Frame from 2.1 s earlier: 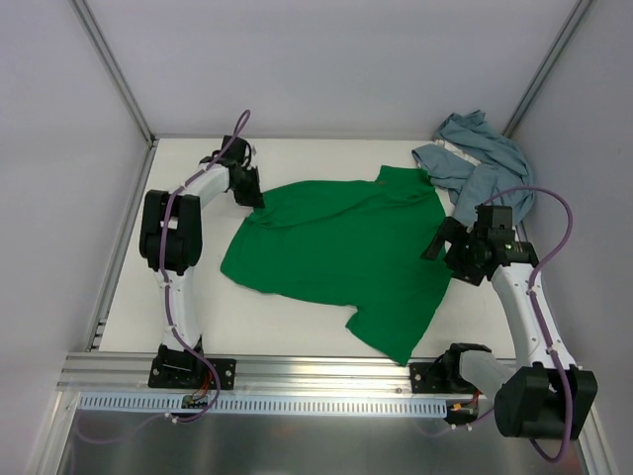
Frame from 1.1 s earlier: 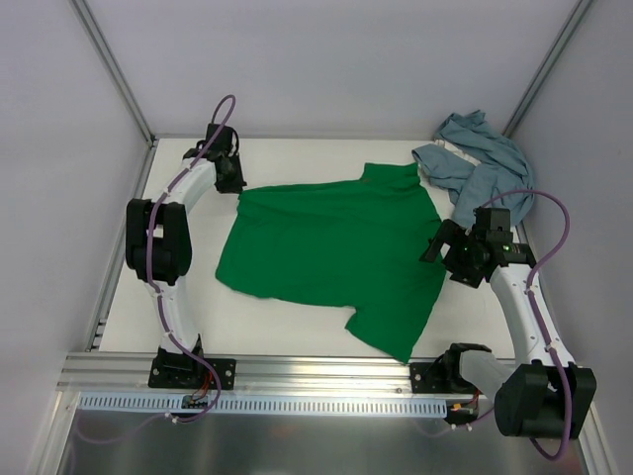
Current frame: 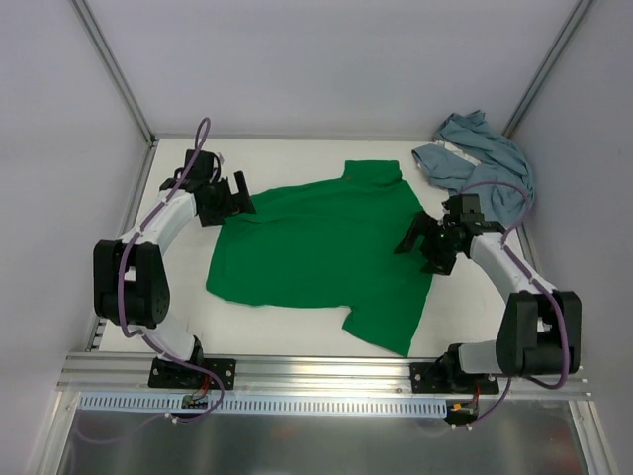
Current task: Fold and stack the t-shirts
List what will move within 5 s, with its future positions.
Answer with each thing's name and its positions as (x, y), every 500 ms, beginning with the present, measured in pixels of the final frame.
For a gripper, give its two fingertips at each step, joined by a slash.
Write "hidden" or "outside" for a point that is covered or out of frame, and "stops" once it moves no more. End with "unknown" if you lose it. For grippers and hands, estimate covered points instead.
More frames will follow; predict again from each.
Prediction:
green t-shirt: (333, 249) (333, 249) (335, 252) (341, 266) (341, 272) (341, 274) (341, 274) (341, 274) (341, 274) (334, 270) (326, 267)
robot's left gripper: (225, 221)/(255, 211) (241, 243)/(269, 231) (250, 257)/(278, 245) (251, 284)/(279, 271) (242, 272)/(271, 260) (203, 245)/(231, 228) (211, 249)/(236, 231) (220, 241)/(238, 224) (233, 234)/(234, 234) (227, 208)/(228, 207) (205, 198)/(230, 184)
robot's right gripper: (396, 251)/(421, 268) (373, 237)/(397, 253) (370, 239)/(391, 256) (381, 265)/(403, 283) (397, 260)/(422, 278) (405, 237)/(433, 254) (407, 246)/(435, 263) (407, 249)/(435, 266) (407, 253)/(434, 270) stops

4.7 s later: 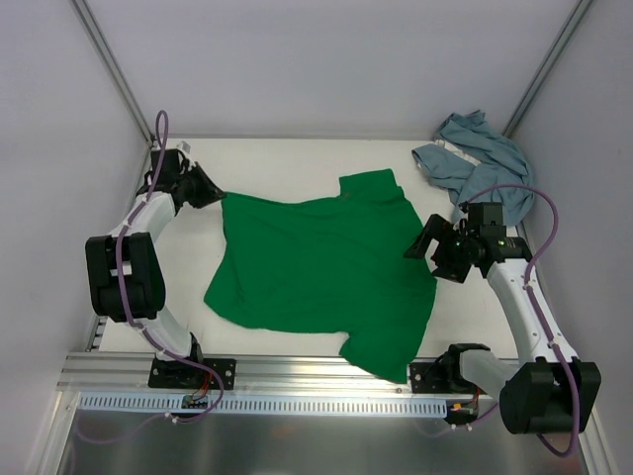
robot's left gripper: (223, 195)/(224, 194) (202, 204)/(229, 189) (203, 205)/(233, 201) (218, 231)/(244, 230) stops
robot's right gripper: (406, 255)/(433, 272) (405, 252)/(432, 269) (396, 170)/(419, 186) (387, 150)/(405, 168) (385, 148)/(397, 168) (372, 154)/(384, 174) (385, 156)/(397, 176) (392, 158)/(404, 178) (409, 160)/(422, 180) (408, 164)/(421, 183) (400, 166)/(409, 181)

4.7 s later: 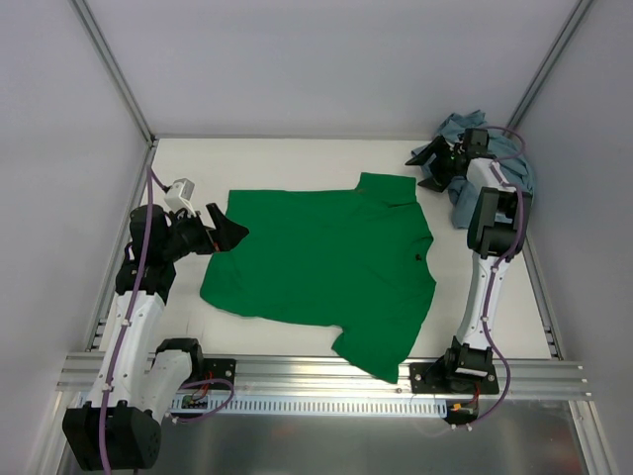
green t-shirt: (332, 263) (332, 263) (332, 263) (332, 262) (332, 262) (332, 262) (332, 262) (331, 260) (329, 265) (329, 274) (329, 277)
robot's left gripper: (221, 230)/(247, 228) (221, 230)/(247, 228) (219, 228)/(246, 222) (220, 208)/(244, 194) (219, 196)/(240, 181) (232, 191)/(248, 177) (243, 199)/(244, 198) (240, 190)/(240, 190) (235, 180)/(235, 180) (234, 192)/(237, 190) (221, 200)/(242, 184)
robot's right gripper: (407, 165)/(419, 183) (400, 177)/(402, 180) (401, 181)/(401, 181) (404, 171)/(404, 171) (403, 173)/(403, 173) (403, 174)/(403, 174) (403, 174)/(403, 174) (405, 171)/(405, 171) (407, 186)/(407, 186) (404, 248)/(404, 248) (400, 266)/(417, 280)

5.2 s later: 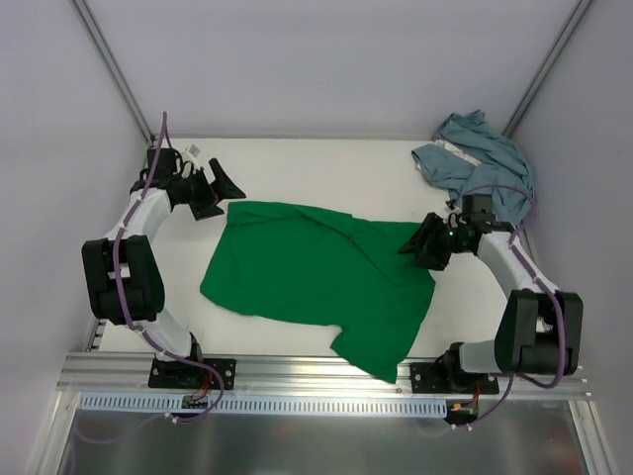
robot's left gripper: (224, 210)/(245, 194) (231, 217)/(254, 211) (229, 226)/(253, 221) stops
robot's right gripper: (399, 251)/(411, 262) (366, 226)/(374, 232) (365, 227)/(374, 235) (371, 236)/(377, 240) (374, 241)/(374, 241) (374, 236)/(381, 240) (380, 234)/(387, 238) (378, 234)/(384, 238) (373, 234)/(378, 237) (371, 237)/(372, 238) (372, 241)/(372, 241)

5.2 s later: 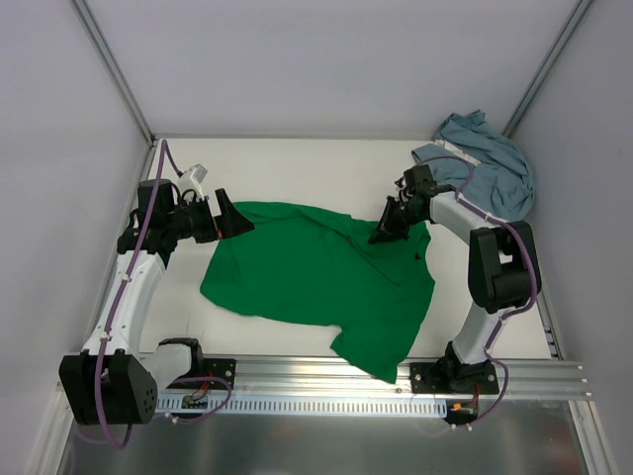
robot's left gripper: (229, 229)/(253, 224) (229, 228)/(253, 223) (221, 227)/(242, 218) (217, 219)/(233, 206) (223, 218)/(236, 205) (229, 204)/(237, 197) (237, 202)/(238, 201) (234, 188)/(234, 187) (235, 181)/(236, 180) (234, 185)/(237, 183) (237, 215)/(244, 208)
robot's right gripper: (370, 241)/(370, 241) (344, 276)/(354, 280) (338, 273)/(354, 278) (351, 265)/(369, 269) (353, 268)/(370, 271) (353, 268)/(371, 272) (355, 271)/(372, 275) (354, 274)/(372, 278) stops

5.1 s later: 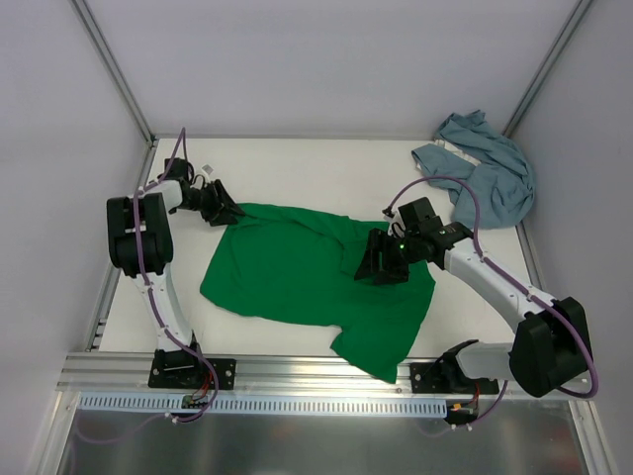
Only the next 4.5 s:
robot's left gripper: (238, 220)/(245, 213) (235, 219)/(243, 212) (227, 208)/(238, 203) (236, 211)/(248, 212) (229, 213)/(242, 214) (230, 213)/(242, 215) (234, 214)/(243, 215) (237, 213)/(239, 213) (233, 210)/(239, 211) (232, 209)/(240, 210)

